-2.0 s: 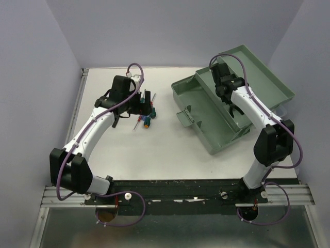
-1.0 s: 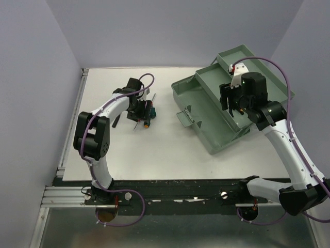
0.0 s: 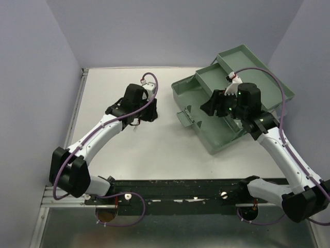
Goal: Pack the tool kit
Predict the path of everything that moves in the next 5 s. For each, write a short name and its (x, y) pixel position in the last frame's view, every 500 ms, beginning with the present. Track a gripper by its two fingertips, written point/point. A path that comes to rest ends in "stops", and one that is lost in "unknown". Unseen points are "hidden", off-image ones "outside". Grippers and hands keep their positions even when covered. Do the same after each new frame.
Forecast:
stubby green screwdriver with orange cap: hidden (177, 115) (181, 116) (192, 113) (213, 117) (219, 123) stops
blue and red screwdriver: (140, 119) (140, 119) (140, 119) (140, 119) (140, 119) (140, 119) (141, 117) (155, 115) (180, 118) (201, 112) (212, 112)
robot's left gripper: (152, 115)/(158, 117) (174, 119)/(177, 121) (176, 118)/(179, 122) (156, 104)/(169, 111) (132, 118)/(145, 122) (135, 124)/(142, 126) (138, 126)/(138, 126) (160, 115)/(160, 115) (179, 127)/(179, 127) (172, 120)/(180, 131) (135, 106)/(150, 110)
robot's right gripper: (201, 107)/(210, 106) (178, 108)/(186, 108) (171, 110)/(173, 110) (189, 99)/(192, 99) (208, 113)/(215, 110) (208, 115)/(217, 110) (208, 116)/(218, 111) (184, 110)/(197, 107) (176, 107)/(182, 107) (189, 103)/(192, 103) (207, 101)/(210, 100)

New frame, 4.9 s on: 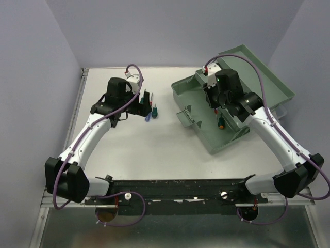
blue and red screwdriver: (215, 109) (200, 124) (201, 121) (199, 121) stops
blue and red screwdriver: (151, 107) (151, 107) (151, 107) (151, 107) (156, 105) (177, 98) (192, 103) (200, 115) (209, 127) (207, 131) (208, 131)
robot's left gripper: (138, 105)/(153, 110) (136, 114)/(150, 116) (142, 116)/(152, 118) (144, 117)/(152, 120) (147, 119)/(147, 119) (162, 105)/(162, 105) (184, 119)/(184, 120) (163, 104)/(174, 111) (144, 103)/(159, 106) (148, 106)/(161, 110) (152, 110)/(164, 115)
robot's right gripper: (207, 98)/(210, 97) (202, 113)/(211, 107) (204, 110)/(215, 104) (207, 110)/(218, 104) (204, 111)/(215, 105) (186, 109)/(196, 107) (181, 104)/(185, 104) (193, 96)/(196, 95) (210, 118)/(214, 116) (203, 121)/(215, 117) (200, 120)/(213, 116)

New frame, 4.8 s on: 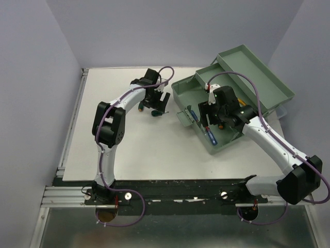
stubby green screwdriver: (159, 113) (158, 111) (172, 110) (185, 110) (187, 112) (188, 113) (199, 107) (209, 116) (218, 133) (221, 132) (221, 131)
robot's left gripper: (151, 108)/(164, 112) (153, 113)/(159, 116) (156, 120)/(161, 122) (179, 116)/(183, 119) (180, 119)/(184, 122) (183, 119)/(187, 122) (177, 115)/(187, 123) (148, 104)/(163, 108) (139, 100)/(153, 104) (137, 105)/(147, 107) (142, 110)/(142, 110)
robot's right gripper: (201, 120)/(214, 116) (200, 120)/(212, 116) (195, 118)/(208, 116) (183, 113)/(193, 114) (182, 111)/(188, 113) (185, 111)/(190, 112) (188, 110)/(190, 110) (213, 114)/(217, 113) (212, 121)/(221, 119) stops

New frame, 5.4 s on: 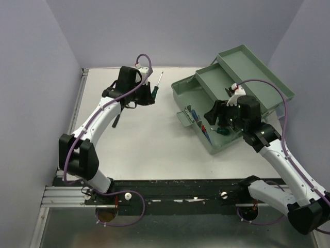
long green screwdriver: (157, 87) (186, 108) (191, 111) (203, 113) (216, 121) (211, 131) stops
claw hammer with black handle: (119, 114) (119, 114) (119, 114) (119, 114) (119, 114) (119, 114) (119, 114) (121, 113) (138, 100) (165, 98) (185, 107)
robot's left gripper: (153, 101)/(153, 101) (180, 122)/(180, 122) (185, 123)/(186, 124) (170, 110)/(181, 118) (126, 106)/(141, 107) (111, 114)/(127, 115) (114, 122)/(122, 122) (116, 123)/(116, 123) (136, 107)/(136, 107) (173, 120)/(173, 120) (181, 122)/(181, 122)
robot's right gripper: (204, 115)/(216, 114) (186, 111)/(194, 112) (183, 109)/(186, 110) (200, 101)/(203, 101) (214, 117)/(217, 116) (210, 120)/(221, 116) (213, 114)/(225, 110) (213, 113)/(225, 110) (201, 110)/(212, 109) (175, 111)/(183, 110) (180, 107)/(182, 107)

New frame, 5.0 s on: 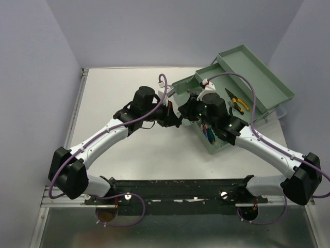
green cantilever toolbox: (232, 99) (232, 99) (232, 99) (232, 99) (232, 99) (231, 99) (224, 101) (205, 104) (195, 106) (192, 106) (191, 106)
stubby green screwdriver with orange cap: hidden hidden (221, 121) (221, 121) (221, 121) (221, 121) (214, 123) (193, 127) (182, 129) (179, 130) (178, 130)
blue and red screwdriver: (198, 121) (198, 121) (198, 121) (198, 121) (198, 121) (197, 121) (190, 121) (170, 123) (160, 125) stops
blue and red screwdriver: (206, 130) (206, 130) (206, 130) (206, 130) (206, 130) (205, 130) (199, 132) (179, 135) (165, 136) (159, 137) (159, 137)
stubby green screwdriver: hidden hidden (221, 131) (221, 131) (221, 131) (220, 131) (213, 132) (192, 136) (180, 138) (177, 138) (176, 138)
long green screwdriver: (210, 131) (210, 131) (210, 131) (210, 131) (210, 131) (209, 131) (204, 132) (183, 134) (170, 136) (164, 136) (164, 136)
claw hammer with black handle: (185, 107) hidden hidden hidden hidden (267, 85) (263, 88) (243, 94) (231, 96) (228, 97) (227, 97)
yellow-handled long-nose pliers: (237, 101) (237, 101) (237, 101) (237, 101) (237, 101) (237, 101) (230, 103) (210, 107) (197, 109) (194, 110) (194, 110)
small black-handled cutters: (235, 109) (235, 109) (235, 109) (235, 109) (235, 109) (234, 109) (227, 112) (205, 116) (192, 118) (189, 118) (188, 118)
robot's left gripper: (181, 122)/(181, 122) (177, 116)/(186, 125) (174, 114)/(185, 123) (176, 105)/(190, 106) (174, 102)/(189, 100) (173, 103)/(184, 102) (171, 100)/(174, 99) (151, 101)/(153, 101) (138, 101)/(142, 102) (127, 90)/(144, 92) (135, 97)/(148, 97)
robot's right gripper: (179, 108)/(183, 108) (208, 84)/(208, 84) (254, 62)/(254, 62) (254, 71)/(264, 66) (253, 82)/(266, 78) (254, 88)/(269, 88) (245, 91)/(258, 92) (236, 91)/(251, 91) (235, 92)/(249, 92) (236, 95)/(243, 94) (235, 96)/(235, 96)

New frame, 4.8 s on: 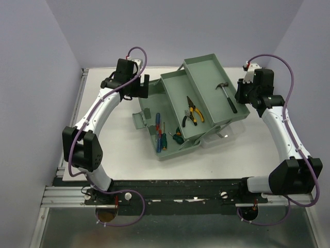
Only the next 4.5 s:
green cantilever toolbox: (192, 106) (190, 106) (189, 105) (184, 104) (178, 101) (171, 99) (168, 97) (167, 96) (165, 96) (162, 96)
blue and red screwdriver: (159, 137) (158, 136) (157, 136) (157, 135) (156, 132) (154, 129) (153, 128) (152, 128) (149, 127) (141, 125)
long green screwdriver: (164, 136) (162, 136) (162, 135) (161, 134) (161, 131) hidden hidden hidden hidden (145, 125)
claw hammer with black handle: (228, 97) (225, 97) (223, 97) (210, 96) (199, 96) (189, 96) (183, 95) (180, 95) (175, 96) (168, 96)
yellow-handled long-nose pliers: (194, 110) (192, 110) (191, 109) (185, 109) hidden hidden hidden hidden hidden hidden
small black-handled cutters: (189, 118) (187, 118) (185, 117) (178, 116) (173, 115) (165, 113) (160, 112) (156, 112) (156, 112) hidden
robot's left gripper: (131, 92)/(147, 94) (140, 102)/(148, 102) (142, 101)/(145, 101) (142, 100)/(145, 100) (141, 97)/(149, 97) (134, 91)/(147, 89) (134, 83)/(147, 82) (145, 88)/(156, 86) (151, 87)/(154, 86) (149, 85)/(152, 84)
robot's right gripper: (235, 96)/(237, 96) (234, 96)/(234, 96) (230, 95)/(230, 95) (216, 95)/(216, 95) (204, 96)/(204, 96) (197, 96)/(197, 96) (191, 95)/(191, 95) (186, 94)/(186, 94) (182, 96)/(186, 95) (170, 104)/(184, 99)

